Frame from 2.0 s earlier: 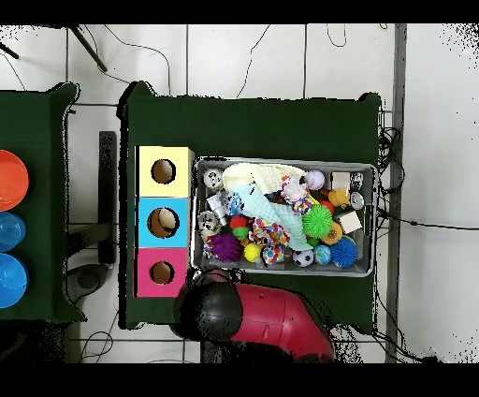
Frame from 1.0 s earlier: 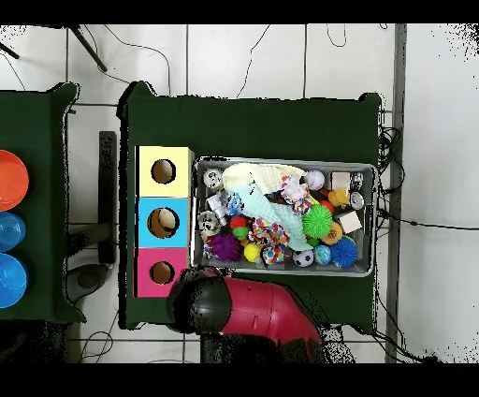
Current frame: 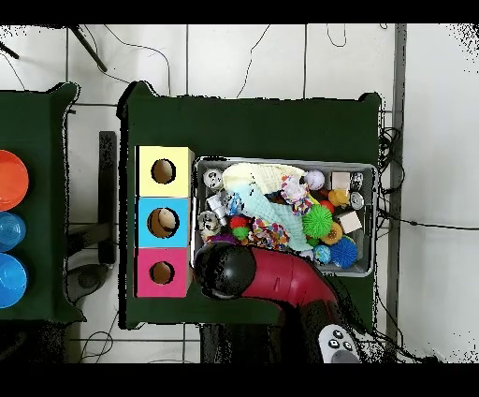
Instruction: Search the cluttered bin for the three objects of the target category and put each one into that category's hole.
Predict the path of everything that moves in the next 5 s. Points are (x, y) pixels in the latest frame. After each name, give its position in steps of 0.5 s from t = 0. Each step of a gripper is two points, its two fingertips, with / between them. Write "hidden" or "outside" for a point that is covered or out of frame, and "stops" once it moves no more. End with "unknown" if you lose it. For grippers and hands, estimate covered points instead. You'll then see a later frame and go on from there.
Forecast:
gripper: (215, 264)/(231, 264) (210, 262)/(226, 262) (211, 251)/(227, 250) (214, 243)/(230, 243) (226, 230)/(242, 231) (232, 213)/(247, 214) (229, 197)/(245, 198) (228, 187)/(244, 187) (228, 189)/(243, 190) (230, 188)/(245, 189) (237, 181)/(252, 182)

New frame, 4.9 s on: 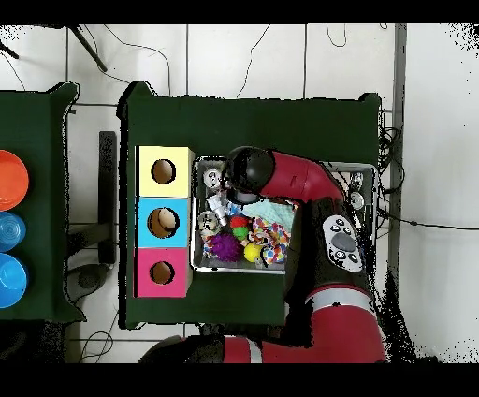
gripper: (236, 183)/(251, 184) (242, 174)/(256, 174) (245, 166)/(259, 165) (231, 166)/(245, 164) (205, 197)/(219, 194) (199, 208)/(213, 205) (205, 206)/(218, 203) (212, 206)/(224, 202) (217, 200)/(229, 197) (225, 203)/(238, 199) (228, 206)/(240, 202)

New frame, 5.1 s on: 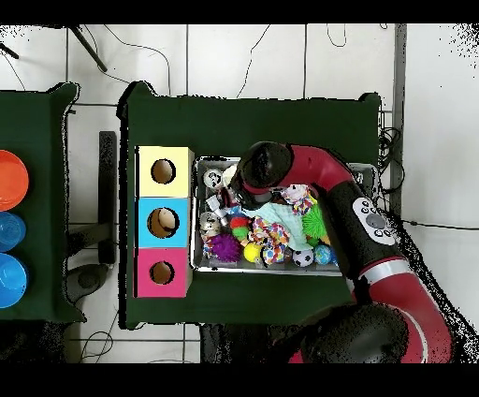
gripper: (228, 206)/(240, 202) (227, 204)/(240, 200) (226, 204)/(239, 200) (226, 203)/(238, 199) (224, 199)/(237, 194) (224, 181)/(237, 177) (238, 173)/(251, 170) (265, 179)/(278, 177) (256, 182)/(269, 179) (235, 184)/(248, 179) (229, 185)/(242, 180)

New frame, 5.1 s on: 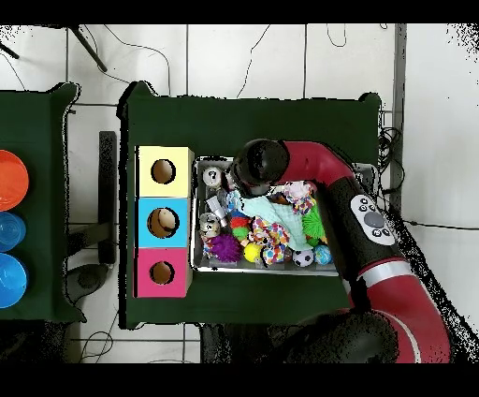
gripper: (229, 184)/(242, 180) (225, 185)/(238, 180) (224, 189)/(237, 184) (226, 193)/(239, 188) (227, 196)/(240, 191) (223, 199)/(236, 194) (222, 198)/(234, 193) (222, 196)/(234, 191) (222, 196)/(235, 191) (230, 195)/(232, 194) (229, 195)/(231, 194)

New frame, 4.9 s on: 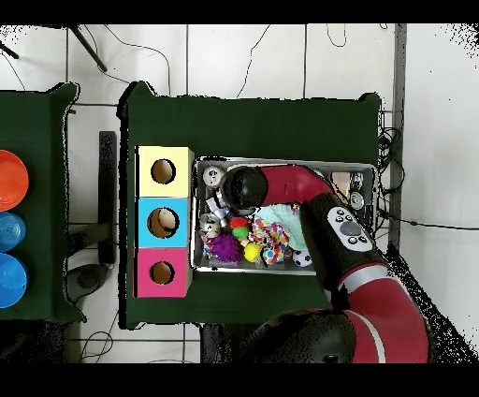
gripper: (229, 195)/(231, 195) (230, 198)/(232, 197) (231, 201)/(233, 201) (227, 203)/(229, 202) (215, 207)/(229, 203) (217, 209)/(231, 205) (223, 208)/(237, 206) (233, 209)/(234, 209) stops

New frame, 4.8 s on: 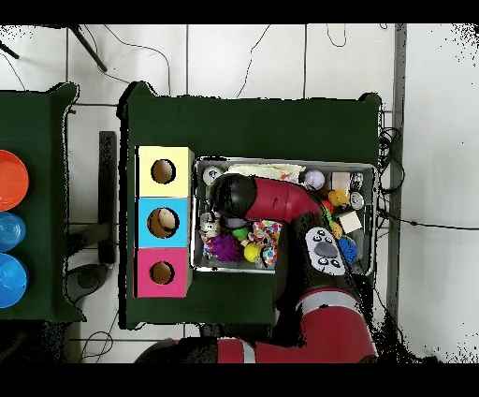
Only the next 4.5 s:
gripper: (232, 211)/(234, 211) (234, 212)/(235, 212) (232, 212)/(246, 211) (236, 215)/(251, 213) (232, 213)/(247, 212) (221, 211)/(236, 210) (225, 206)/(240, 206) (225, 207)/(239, 208) (217, 210)/(231, 210) (220, 208)/(228, 208)

